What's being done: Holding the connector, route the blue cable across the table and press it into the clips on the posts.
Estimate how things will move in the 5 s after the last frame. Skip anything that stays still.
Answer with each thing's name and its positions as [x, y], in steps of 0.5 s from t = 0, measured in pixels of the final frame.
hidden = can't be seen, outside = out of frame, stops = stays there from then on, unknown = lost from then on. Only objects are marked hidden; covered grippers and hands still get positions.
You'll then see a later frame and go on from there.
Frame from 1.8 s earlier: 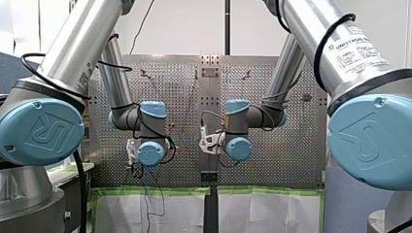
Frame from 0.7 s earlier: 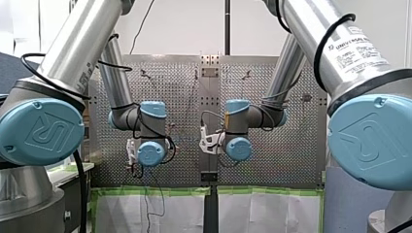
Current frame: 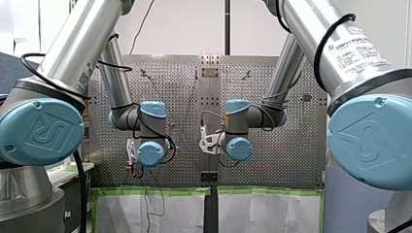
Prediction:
blue cable with connector: [152, 183] [152, 183] [152, 183] [152, 183] [152, 183] [151, 182] [151, 182] [151, 182] [149, 180] [147, 177] [144, 173]
robot's left gripper: [168, 141] [168, 141] [168, 141] [168, 141] [168, 140] [168, 141] [168, 141] [168, 141] [162, 136] [156, 120] [153, 102]
robot's right gripper: [220, 139] [220, 139] [220, 139] [220, 139] [220, 140] [218, 153] [218, 153] [218, 153] [219, 143] [209, 119] [201, 116]

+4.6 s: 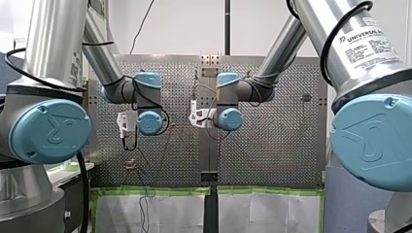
blue cable with connector: [146, 176] [143, 172] [141, 169] [138, 167] [135, 165] [131, 162] [128, 160] [126, 159] [125, 159] stops
robot's left gripper: [156, 116] [151, 102] [146, 99] [141, 88] [139, 82] [136, 75] [134, 69] [133, 71] [131, 72] [129, 73] [132, 79]
robot's right gripper: [207, 119] [199, 115] [193, 106] [188, 101] [180, 88] [180, 79] [177, 79] [174, 83] [173, 82] [174, 80] [177, 79]

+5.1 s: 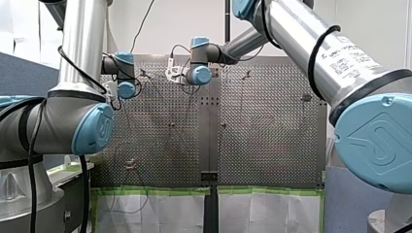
robot's left gripper: [132, 80] [128, 86] [131, 86] [129, 86] [133, 84] [135, 73] [146, 66] [151, 66] [155, 68] [158, 73] [157, 75]
robot's right gripper: [178, 80] [180, 81] [180, 82] [180, 83] [179, 84] [181, 85] [182, 85] stops

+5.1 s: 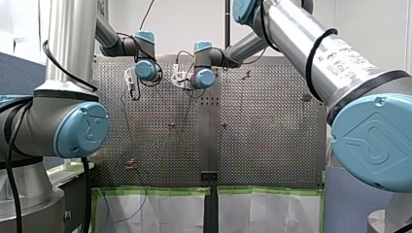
robot's left gripper: [157, 75] [155, 83] [154, 96] [154, 118] [156, 122] [156, 125] [157, 125] [157, 120] [153, 124] [153, 128] [156, 124]
robot's right gripper: [184, 86] [185, 89] [187, 103] [189, 119] [190, 128] [195, 129] [199, 127] [204, 127] [205, 127] [208, 127] [209, 127]

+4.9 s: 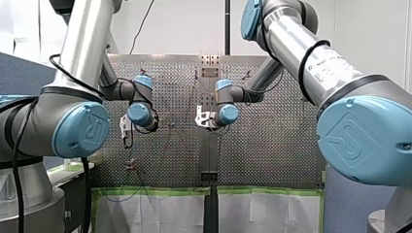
blue cable with connector: [130, 147] [131, 146] [133, 145] [135, 145] [135, 145] [135, 144] [136, 144] [136, 144] [137, 143] stops
robot's left gripper: [155, 125] [163, 114] [177, 116] [184, 119] [185, 122] [185, 119] [186, 125] [184, 129] [184, 129] [183, 120] [184, 105]
robot's right gripper: [209, 127] [209, 127] [210, 128] [212, 128] [212, 128] [212, 128] [211, 128] [210, 128] [211, 127] [211, 111] [213, 105]

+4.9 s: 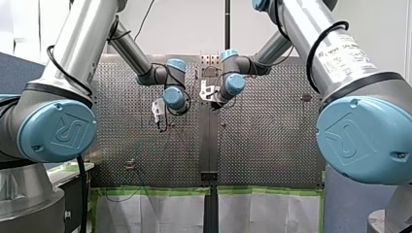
blue cable with connector: [137, 140] [137, 139] [138, 136] [138, 134] stops
robot's left gripper: [184, 108] [186, 93] [184, 78] [182, 65] [185, 76] [185, 77] [185, 82] [186, 84] [184, 86] [183, 84] [186, 80]
robot's right gripper: [213, 106] [214, 97] [216, 77] [217, 67] [218, 73] [220, 69] [222, 72] [226, 75] [229, 76] stops

